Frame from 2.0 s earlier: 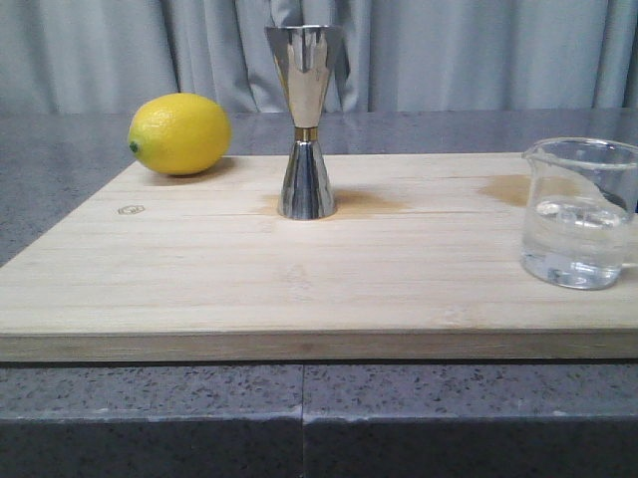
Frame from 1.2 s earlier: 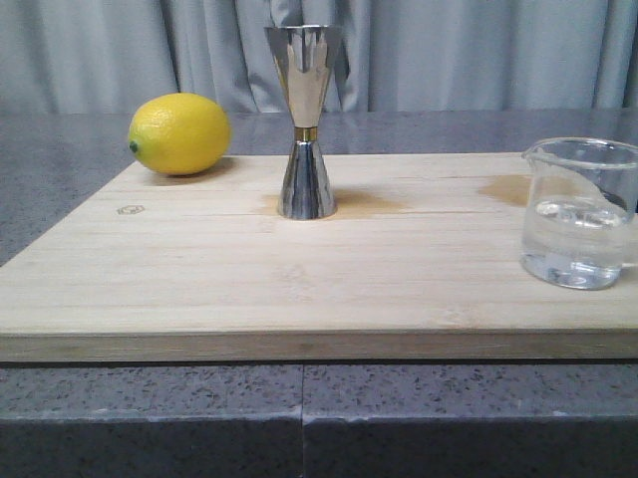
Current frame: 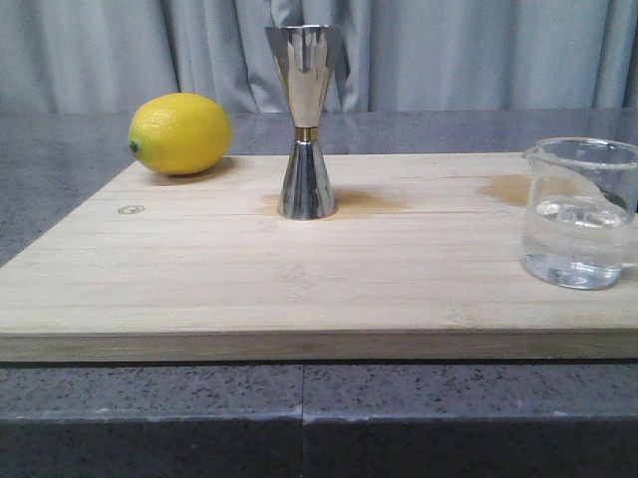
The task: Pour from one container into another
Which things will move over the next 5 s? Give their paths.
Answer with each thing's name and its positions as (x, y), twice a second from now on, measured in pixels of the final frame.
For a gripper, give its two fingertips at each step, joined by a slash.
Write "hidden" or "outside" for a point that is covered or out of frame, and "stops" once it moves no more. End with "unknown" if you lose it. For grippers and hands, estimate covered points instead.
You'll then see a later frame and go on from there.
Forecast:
robot's left gripper: outside outside outside outside outside outside outside/(0, 16) (42, 64)/(54, 48) (73, 73)/(78, 58) (87, 84)/(93, 74) (119, 116)/(129, 119)

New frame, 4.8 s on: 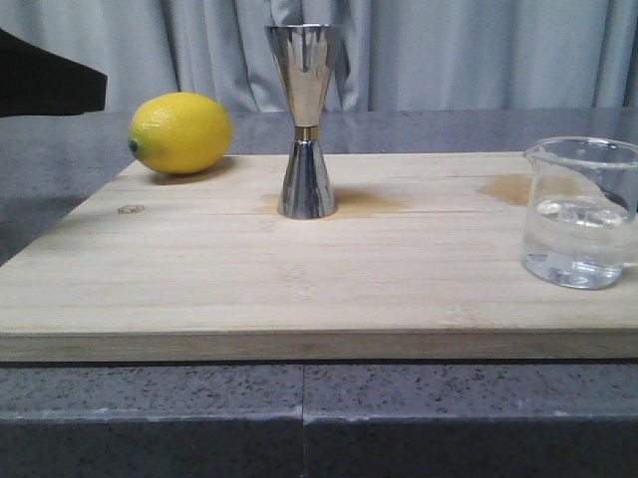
robot's left gripper: (94, 99)/(105, 93) (171, 106)/(182, 118) (241, 95)/(250, 117) (326, 124)/(338, 148) (336, 136)/(348, 159) (336, 133)/(350, 150) (336, 134)/(350, 149) (337, 125)/(353, 136) (341, 128)/(357, 135) (349, 130)/(365, 136) (352, 132)/(361, 137)

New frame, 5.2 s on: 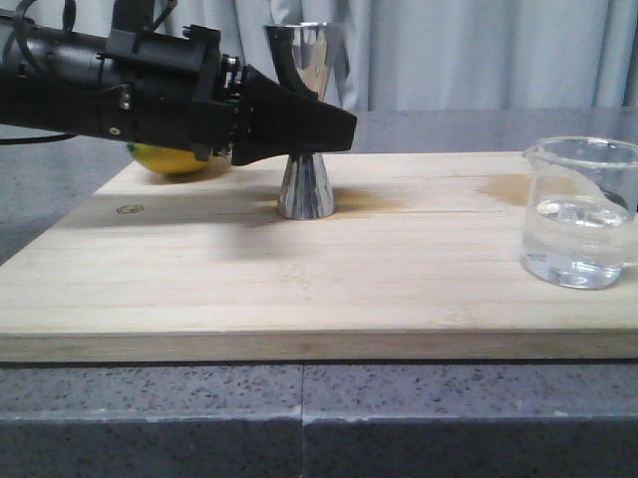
steel double-cone jigger: (305, 121) (307, 109) (309, 98) (311, 89) stops
robot's left gripper: (354, 131)/(360, 134) (356, 118)/(361, 121) (360, 99)/(365, 102) stops
robot's right gripper: outside outside outside outside outside outside (586, 31)/outside (593, 149)/outside (558, 203)/(630, 176) (532, 203)/(604, 177) (492, 221)/(560, 196)

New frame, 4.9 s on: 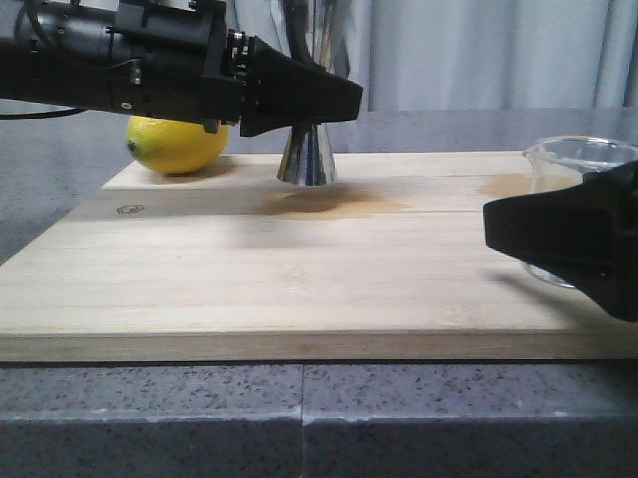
small clear glass beaker: (579, 213) (581, 211) (556, 156) (546, 56) (510, 3) hidden hidden hidden hidden hidden hidden
robot's right gripper: (491, 222)/(561, 196) (505, 220)/(550, 203) (491, 193)/(535, 179) (479, 61)/(524, 52) outside outside outside outside outside outside outside

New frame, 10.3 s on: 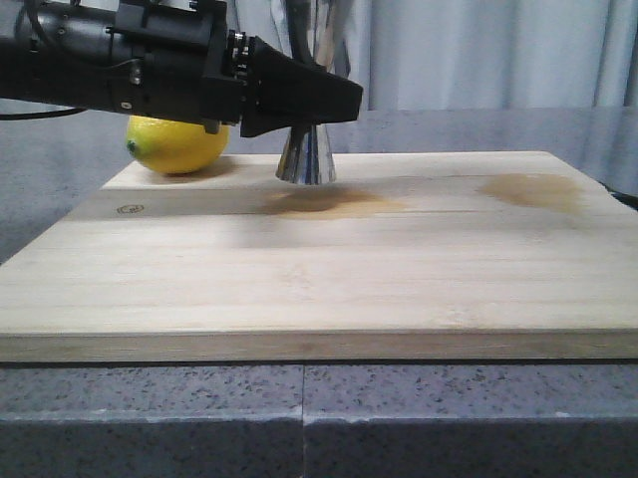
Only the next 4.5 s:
small clear glass beaker: hidden hidden hidden hidden hidden (541, 14) (564, 47) (544, 67) (539, 126) (519, 145)
robot's right gripper: outside outside outside outside outside (494, 28)/(535, 12) (515, 67)/(554, 58) (497, 80)/(534, 72) (493, 141)/(530, 131) (475, 159)/(511, 149)

